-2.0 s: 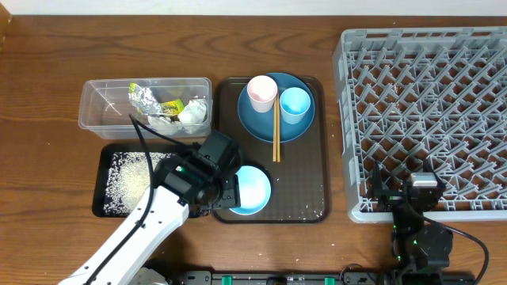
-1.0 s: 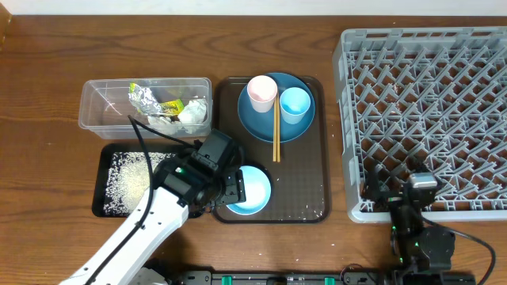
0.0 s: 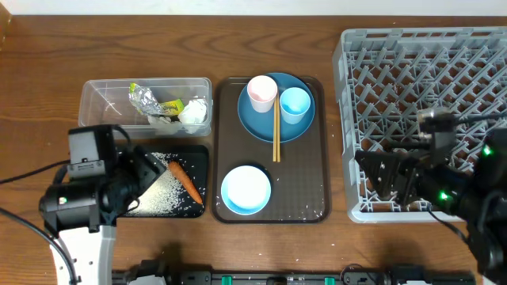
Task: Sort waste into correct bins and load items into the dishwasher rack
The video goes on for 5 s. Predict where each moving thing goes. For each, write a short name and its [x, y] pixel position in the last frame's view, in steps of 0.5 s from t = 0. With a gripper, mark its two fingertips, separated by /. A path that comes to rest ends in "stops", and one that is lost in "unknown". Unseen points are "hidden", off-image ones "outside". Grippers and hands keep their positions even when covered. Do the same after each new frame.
robot's left gripper: [130, 188]/[158, 160] [128, 190]/[157, 159] [140, 199]/[166, 165] [142, 201]/[167, 167] [142, 202]/[167, 167] [124, 204]/[155, 171] [120, 204]/[153, 172] stops
robot's right gripper: [356, 155]/[378, 148] [326, 169]/[340, 163] [321, 168]/[343, 163] [313, 150]/[346, 141] [307, 166]/[333, 157] [252, 188]/[273, 174] [222, 213]/[237, 197] [216, 218]/[227, 205] [219, 212]/[230, 199] [223, 213]/[234, 200] [224, 214]/[236, 200]

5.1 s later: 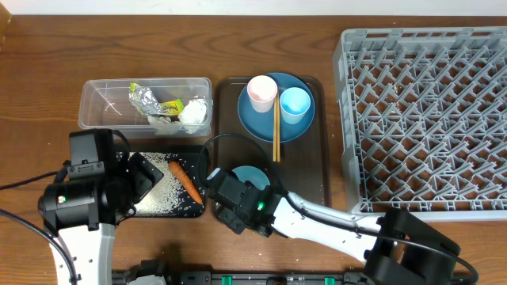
light blue bowl: [246, 190] [245, 188] [243, 185] [267, 155] [310, 108] [350, 66] [382, 45] [397, 35] [387, 40] [378, 44] [370, 42]
robot's right gripper: [224, 213]/[236, 200] [228, 209]/[234, 202] [227, 201]/[227, 201] [215, 206]/[215, 206] [236, 165]/[236, 165] [370, 57]/[370, 57] [405, 28]/[405, 28] [393, 36]/[393, 36] [379, 42]/[379, 42] [368, 56]/[369, 57] [384, 61]/[385, 62]

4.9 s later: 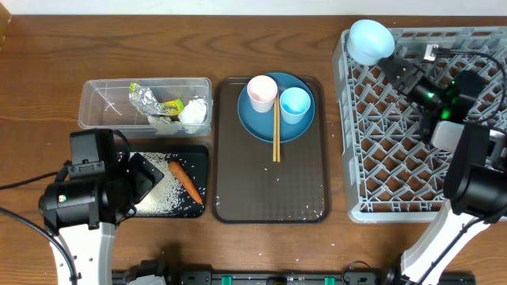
robot's right gripper: [382, 60]/[383, 62] [393, 51]/[394, 52] [394, 45]/[398, 47] [348, 39]/[357, 37] [339, 46]/[347, 44] [342, 46]/[351, 44] [347, 46]/[353, 45] [347, 49]/[353, 47] [348, 54]/[353, 53] [352, 50]/[352, 50] [352, 58]/[352, 58]

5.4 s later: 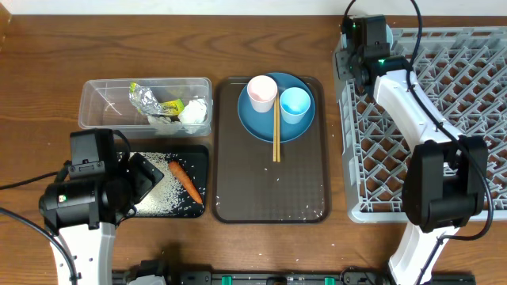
light blue bowl: [369, 40] hidden [369, 40] [381, 31] [389, 25] [380, 45] [372, 55] [388, 51] [391, 70] stops
robot's right gripper: [346, 56]/[357, 53] [345, 44]/[363, 39] [343, 50]/[353, 46] [349, 47]/[349, 47] [391, 24]/[391, 24] [383, 46]/[383, 46] [375, 55]/[375, 55] [390, 59]/[390, 59] [400, 79]/[401, 83] [421, 85]/[430, 92] [389, 64]/[389, 64]

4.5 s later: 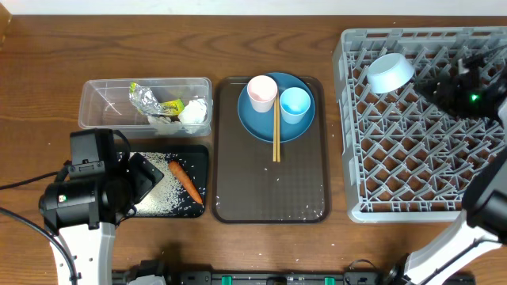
robot's right gripper: [421, 85]/[430, 92] [389, 64]/[389, 64] [388, 66]/[388, 66] [395, 73]/[396, 73] [373, 62]/[383, 59] [323, 89]/[336, 84] [294, 106]/[312, 99] [298, 124]/[325, 117] [278, 152]/[294, 152] [281, 150]/[288, 152] [274, 149]/[278, 150]

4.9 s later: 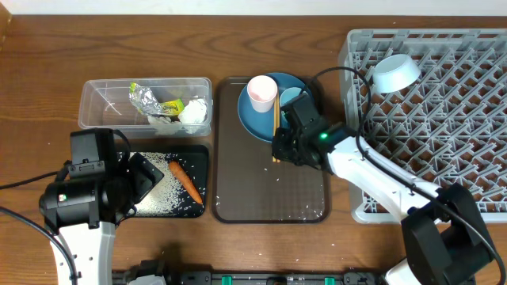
wooden chopstick: [278, 128] [280, 125] [280, 124] [298, 118] [317, 112] [368, 112] hidden hidden hidden hidden hidden
robot's right gripper: [274, 149]/[279, 150] [279, 151]/[279, 152] [279, 151]/[279, 151] [277, 139]/[277, 139] [329, 154]/[329, 154] [376, 158]/[376, 158] [365, 160]/[382, 159] [338, 142]/[355, 142] [288, 140]/[307, 141] [271, 144]/[285, 145] [269, 150]/[278, 151]

